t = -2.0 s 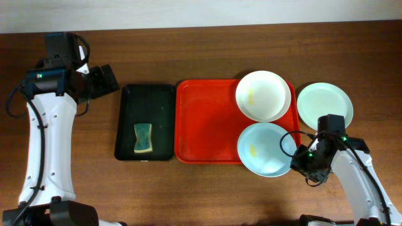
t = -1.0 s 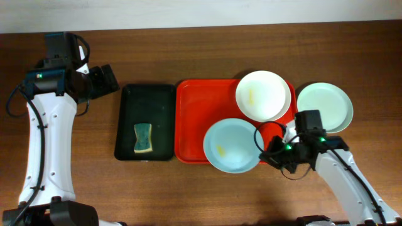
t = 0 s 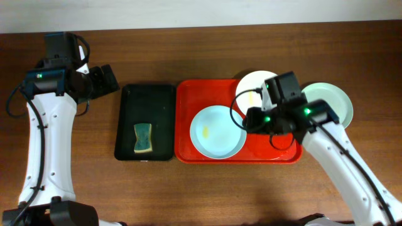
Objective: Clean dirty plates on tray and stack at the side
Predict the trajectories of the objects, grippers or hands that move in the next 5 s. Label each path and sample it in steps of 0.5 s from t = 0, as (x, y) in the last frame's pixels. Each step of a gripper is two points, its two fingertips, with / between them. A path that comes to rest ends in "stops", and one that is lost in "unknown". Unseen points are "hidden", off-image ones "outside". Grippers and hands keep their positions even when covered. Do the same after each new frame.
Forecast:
robot's left gripper: (80, 96)/(113, 83) (80, 96)/(113, 83) (80, 96)/(113, 83) (80, 96)/(113, 83) (80, 96)/(113, 83) (80, 96)/(113, 83) (80, 96)/(113, 83) (80, 96)/(113, 83) (80, 96)/(113, 83) (80, 96)/(113, 83) (117, 116)/(132, 111)
robot's right gripper: (243, 122)/(256, 123) (239, 135)/(246, 134) (240, 128)/(244, 127) (246, 136)/(247, 136) (242, 131)/(244, 131) (240, 126)/(240, 126) (241, 125)/(241, 125) (239, 121)/(242, 121) stops

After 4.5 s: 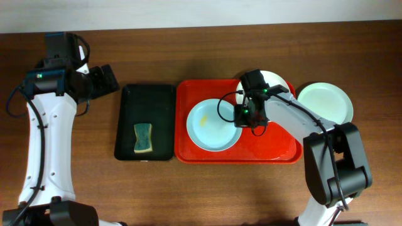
green and yellow sponge: (143, 138) (143, 138) (143, 138) (143, 138) (143, 138) (144, 138) (142, 132) (137, 114) (147, 117) (152, 128) (153, 129)
robot's left gripper: (80, 96)/(113, 83) (117, 116)/(132, 111) (137, 137)/(149, 136) (138, 136)/(146, 135) (138, 139)/(145, 139) (139, 141)/(146, 140) (142, 140)/(142, 140) (131, 111)/(131, 111) (148, 118)/(148, 118) (146, 128)/(160, 127) (149, 123)/(159, 123)

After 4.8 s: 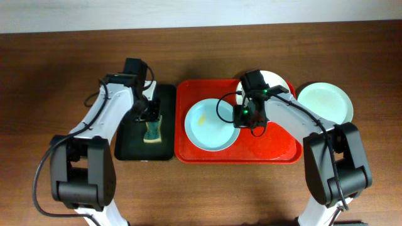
green and yellow sponge: (153, 129) (153, 129) (152, 125) (150, 117) (150, 110) (156, 107) (172, 108) (193, 119) (199, 121) (196, 110) (197, 117)
robot's left gripper: (149, 119)/(159, 119) (148, 130)/(158, 130) (152, 129)/(156, 129) (150, 116)/(150, 116) (149, 111)/(149, 111) (151, 106)/(151, 106) (180, 101)/(180, 101) (195, 119)/(195, 119) (202, 121)/(202, 121) (197, 110)/(197, 110) (196, 120)/(196, 120)

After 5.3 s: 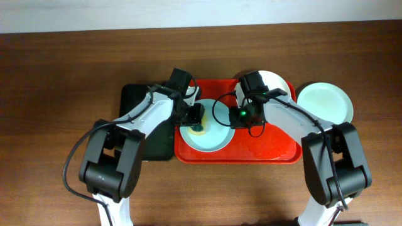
green and yellow sponge: (197, 122) (197, 118) (193, 122) (200, 125) (196, 128) (195, 131) (204, 129) (196, 126) (210, 126) (199, 126) (202, 126)
robot's left gripper: (201, 122)/(201, 122) (200, 115)/(200, 115) (193, 123)/(193, 123) (207, 129)/(207, 129) (194, 126)/(194, 126) (197, 133)/(197, 133) (206, 125)/(206, 125) (196, 125)/(196, 125) (215, 126)/(215, 126) (201, 127)/(201, 127) (192, 127)/(192, 127)

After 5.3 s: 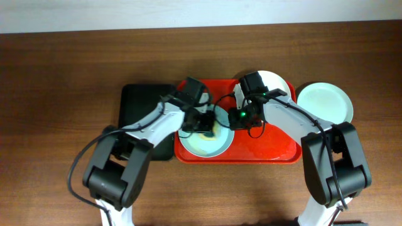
light blue plate: (206, 131) (203, 131) (204, 131) (204, 131) (203, 131) (203, 131) (203, 131) (204, 131) (205, 126) (180, 109) (157, 94)
green and yellow sponge: (209, 127) (197, 125) (192, 129) (209, 124) (146, 118) (143, 132) stops
robot's left gripper: (212, 128)/(212, 128) (199, 126)/(199, 126) (192, 129)/(192, 129) (212, 125)/(212, 125) (145, 117)/(145, 117) (140, 134)/(147, 133) (101, 103)/(131, 92) (85, 103)/(115, 88) stops
robot's right gripper: (230, 124)/(231, 124) (229, 124)/(229, 124) (229, 124)/(229, 124) (229, 124)/(229, 124) (229, 124)/(229, 124) (229, 124)/(229, 124) (227, 125)/(231, 125) (229, 127)/(229, 127) (240, 121)/(240, 121) (207, 107)/(207, 107) (186, 88)/(186, 88)

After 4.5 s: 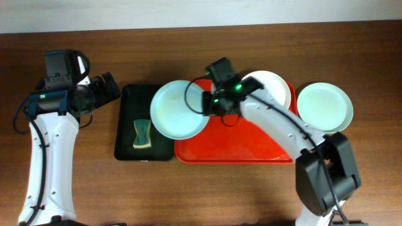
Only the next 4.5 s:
light blue plate: (180, 109) (157, 94) (141, 65) (140, 58) (139, 56) (146, 66) (163, 79) (185, 75) (282, 81) (335, 106)
robot's right gripper: (207, 107)/(207, 107) (186, 88)/(186, 88) (168, 62)/(168, 62) (161, 52)/(161, 52) (161, 51)/(161, 51) (165, 58)/(165, 58) (182, 81)/(183, 81) (210, 74)/(210, 74) (325, 94)/(325, 94) (372, 130)/(372, 130)

